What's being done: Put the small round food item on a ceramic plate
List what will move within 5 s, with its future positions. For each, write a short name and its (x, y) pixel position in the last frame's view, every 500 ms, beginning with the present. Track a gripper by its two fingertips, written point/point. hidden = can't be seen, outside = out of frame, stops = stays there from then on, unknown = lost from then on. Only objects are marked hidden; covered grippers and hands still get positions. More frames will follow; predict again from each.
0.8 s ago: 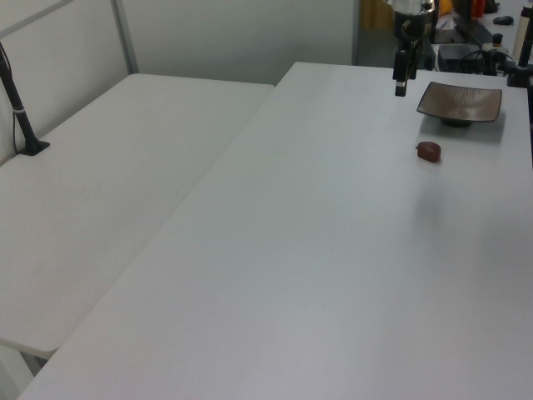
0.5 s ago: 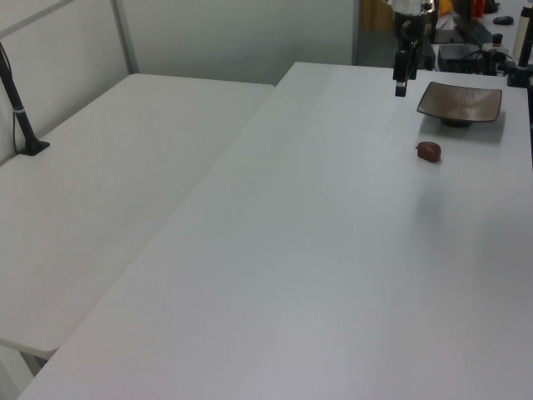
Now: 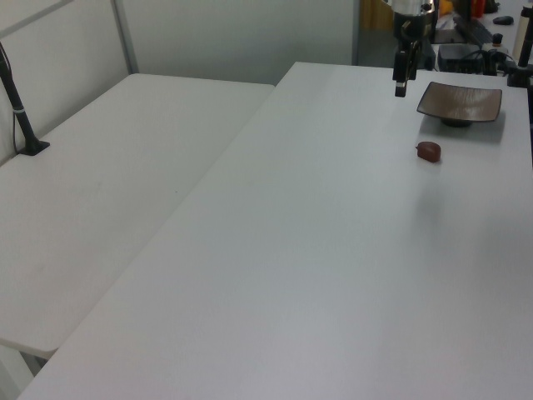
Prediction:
small round brown food item: (429, 152) (429, 152) (429, 152) (429, 152) (429, 152) (429, 152) (429, 151) (430, 140) (440, 114) (458, 89) (455, 104)
gripper: (411, 83)/(402, 99) (411, 83)/(402, 99) (412, 83)/(403, 101) (422, 90)/(414, 111) (435, 108)/(427, 128) (433, 134)/(423, 152) (435, 152)/(428, 165) (430, 152)/(428, 155) (442, 117)/(441, 120) (459, 93)/(458, 100) (458, 83)/(454, 101)

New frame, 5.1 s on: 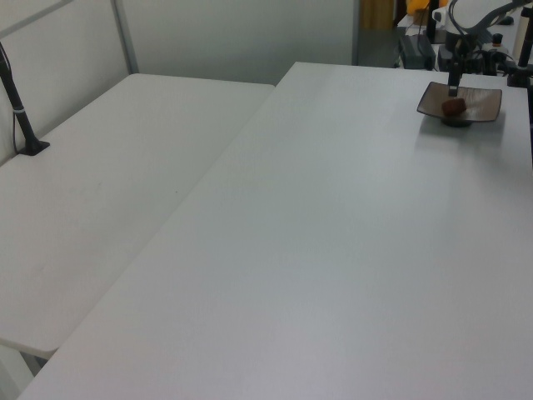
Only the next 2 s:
gripper: (458, 81)/(453, 98) (450, 52)/(441, 66) (431, 56)/(417, 71) (420, 80)/(408, 97) (413, 76)/(400, 93)

